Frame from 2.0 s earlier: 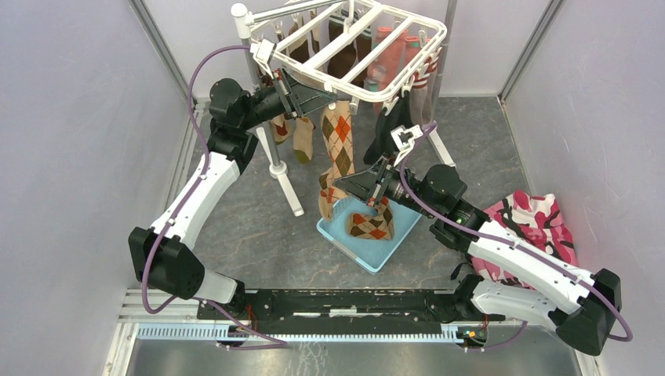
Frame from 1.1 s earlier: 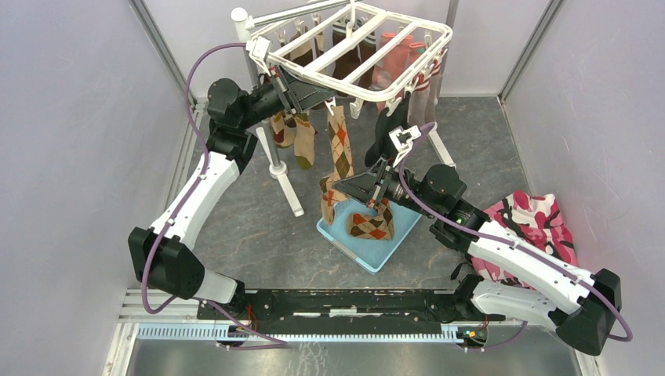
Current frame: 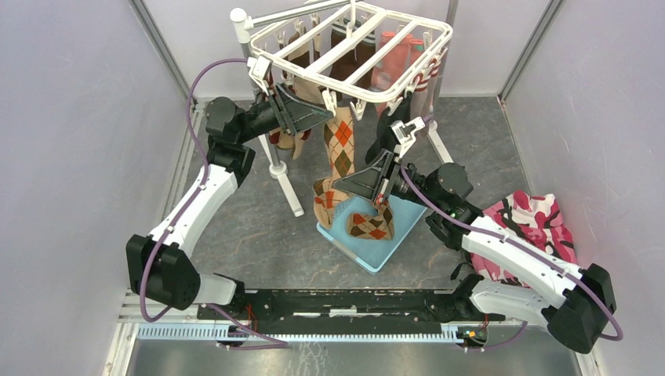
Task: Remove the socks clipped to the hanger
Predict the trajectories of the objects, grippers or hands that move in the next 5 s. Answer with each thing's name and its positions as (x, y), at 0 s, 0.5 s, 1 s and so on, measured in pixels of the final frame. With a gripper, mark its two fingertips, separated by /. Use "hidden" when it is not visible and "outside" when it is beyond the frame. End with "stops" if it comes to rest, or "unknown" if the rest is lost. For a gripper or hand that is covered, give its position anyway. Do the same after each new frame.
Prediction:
argyle sock: (336, 166) (335, 166) (335, 164) (335, 162) (338, 164) (362, 195) (374, 211) (376, 216) (379, 219) (384, 221) (384, 221)
left gripper: (332, 110)/(331, 116) (338, 106)/(337, 111) (339, 98)/(338, 103) (338, 93)/(336, 99) (342, 92)/(339, 96) (344, 91)/(341, 96) (344, 94)/(341, 98) (345, 96)/(339, 104) (344, 96)/(338, 105) (342, 96)/(336, 104) (339, 123)/(336, 129)
right gripper: (331, 183)/(332, 186) (331, 184)/(332, 187) (332, 182)/(333, 185) (334, 180)/(335, 183) (336, 183)/(337, 186) (355, 191)/(357, 195) (371, 195)/(380, 209) (341, 200)/(354, 222) (312, 175)/(325, 197) (296, 143)/(304, 159) (309, 141)/(313, 158)

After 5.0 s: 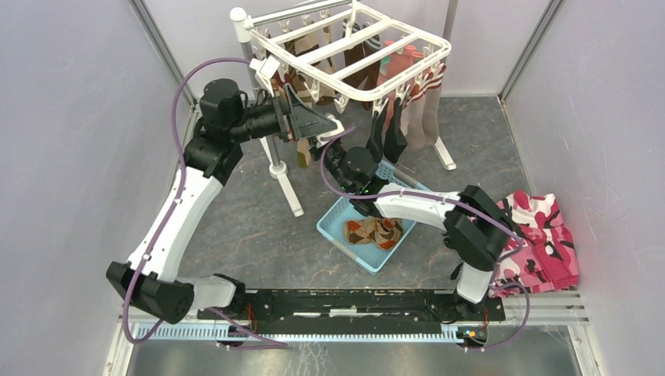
multicolour striped sock: (303, 116) (318, 140) (333, 158) (338, 172) (338, 170) (332, 173) (335, 168) (338, 171) stops
multicolour striped sock: (283, 104) (281, 117) (299, 133) (320, 154) (317, 150) (302, 145) (301, 143) (309, 143) (314, 143) stops
brown striped sock: (294, 79) (293, 93) (294, 116) (292, 140) (294, 126) (291, 116) (290, 114) (291, 116) stops
left gripper: (339, 124)/(336, 130) (313, 144)/(310, 149) (313, 138)/(310, 144) (323, 134)/(320, 140) (314, 166)/(316, 180) (324, 171)/(324, 176) (326, 169)/(326, 173) (335, 171)/(335, 174) (340, 172)/(340, 176) stops
right gripper: (310, 141)/(313, 158) (324, 155)/(327, 161) (336, 169)/(337, 173) (333, 184)/(334, 187) (334, 181)/(335, 184) (330, 185)/(330, 189) (348, 167)/(328, 183) (338, 133)/(325, 142) (341, 105)/(325, 111) (348, 98)/(340, 104) (348, 97)/(342, 102)

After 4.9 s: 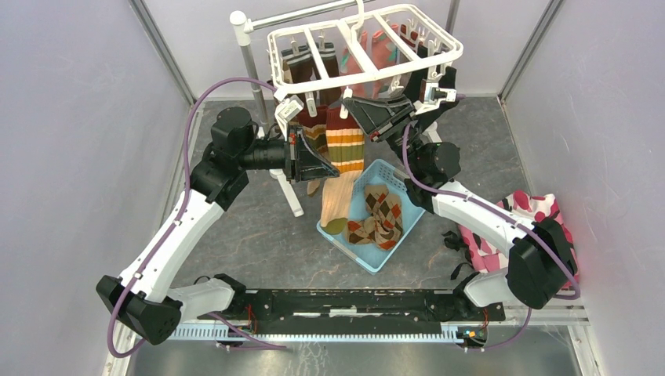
multicolour striped sock: (342, 169) (344, 171) (350, 201) (351, 215) stops
multicolour striped sock: (317, 145) (317, 145) (313, 144) (319, 147) (330, 152) (330, 152) (329, 151) (330, 154) (327, 157) (327, 152) (327, 149)
brown striped sock: (294, 117) (297, 117) (301, 117) (299, 120) (301, 134) (301, 136) (302, 132) (302, 135) (297, 138) (294, 125) (293, 125)
left gripper: (340, 172)/(340, 176) (342, 170)/(342, 173) (352, 179)/(350, 186) (340, 183)/(344, 196) (322, 164)/(328, 179) (316, 150)/(322, 163) (320, 146)/(324, 155) (326, 142)/(327, 147) (330, 142)/(330, 146) (328, 135)/(328, 138) (327, 131)/(327, 134)
right gripper: (348, 97)/(343, 102) (346, 98)/(341, 102) (348, 98)/(344, 102) (351, 99)/(347, 103) (353, 99)/(349, 104) (354, 100)/(350, 105) (353, 101)/(349, 105) (351, 103)/(347, 107) (350, 107)/(343, 114) (353, 150)/(342, 162) (349, 187)/(346, 203)

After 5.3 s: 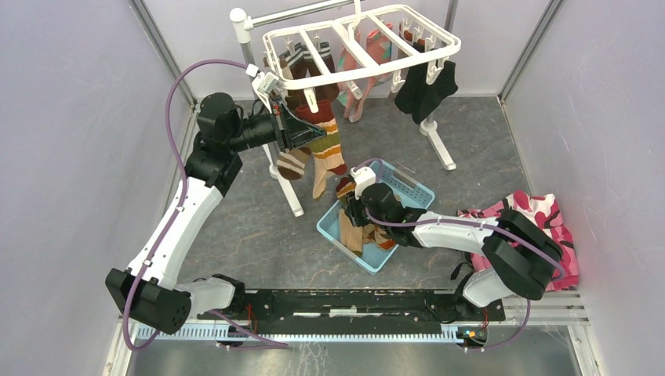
multicolour striped sock: (350, 215) (351, 214) (358, 218) (365, 221) (370, 224) stops
multicolour striped sock: (326, 149) (325, 148) (324, 149) (323, 150) (322, 152) (331, 158) (339, 164) (335, 167) (332, 167) (332, 172) (334, 175)
left gripper: (326, 131)/(326, 134) (324, 131)/(324, 134) (324, 133)/(324, 136) (324, 135)/(324, 138) (324, 137)/(324, 140) (327, 155)/(329, 164) (329, 172)/(333, 188) (331, 181)/(334, 192) (333, 189)/(333, 193) (334, 196)/(334, 199) (335, 200)/(335, 204)
right gripper: (344, 204)/(350, 221) (353, 196)/(357, 210) (353, 181)/(348, 197) (353, 164)/(339, 184) (346, 151)/(325, 171) (343, 161)/(332, 173) (341, 170)/(338, 175) (341, 163)/(331, 174) (343, 142)/(324, 161) (332, 120)/(318, 134) (330, 112)/(318, 124)

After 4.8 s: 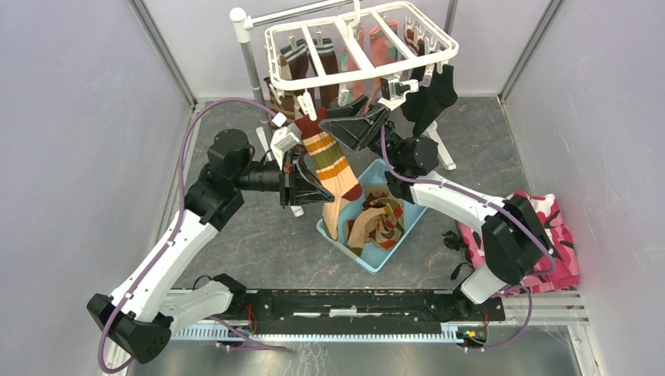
multicolour striped sock: (331, 171) (335, 177) (336, 177) (337, 177) (338, 178) (343, 187) (358, 212) (369, 213) stops
brown striped sock: (289, 122) (293, 125) (295, 127) (296, 129) (297, 131) (294, 131) (299, 135) (308, 139) (295, 144) (308, 147) (308, 148)
left gripper: (335, 197)/(335, 200) (336, 201)/(336, 205) (335, 201)/(335, 205) (335, 201)/(335, 204) (335, 201)/(335, 204) (341, 202)/(341, 206) (358, 203)/(354, 208) (370, 223)/(345, 230) (335, 247)/(308, 254) (313, 198)/(291, 215) (302, 150)/(308, 171)
right gripper: (328, 112)/(320, 125) (330, 110)/(319, 120) (330, 106)/(323, 113) (330, 103)/(325, 109) (333, 100)/(329, 105) (333, 100)/(329, 105) (333, 105)/(329, 109) (334, 110)/(329, 116) (334, 112)/(330, 118) (336, 115)/(332, 121) (337, 119)/(332, 124)

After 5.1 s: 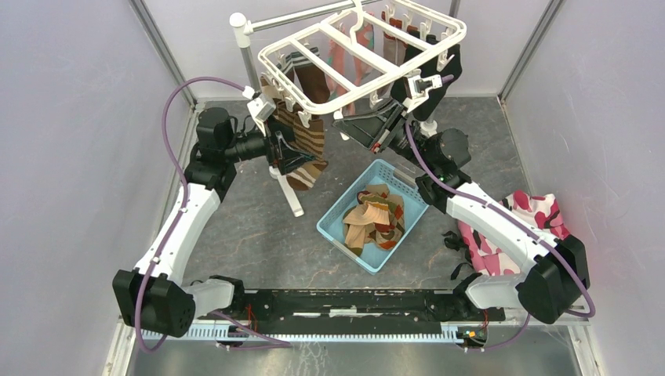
brown striped sock: (306, 149) (315, 153) (312, 158) (314, 165) (319, 168) (320, 168) (321, 166) (322, 169) (324, 172) (325, 175) (327, 178)
left gripper: (299, 137)/(316, 158) (311, 146)/(317, 154) (316, 153)/(317, 157) (319, 157)/(319, 160) (325, 157)/(325, 160) (327, 156)/(327, 159) (327, 156)/(327, 159) (326, 157)/(326, 161) (324, 142)/(326, 148) (322, 126)/(325, 134) (320, 110)/(324, 120)
right gripper: (337, 119)/(332, 125) (338, 120)/(334, 125) (342, 140)/(338, 149) (339, 164)/(334, 180) (328, 170)/(315, 189) (330, 165)/(312, 186) (338, 158)/(323, 185) (320, 166)/(315, 171) (321, 172)/(317, 176) (323, 179)/(320, 183) (325, 185)/(323, 190)

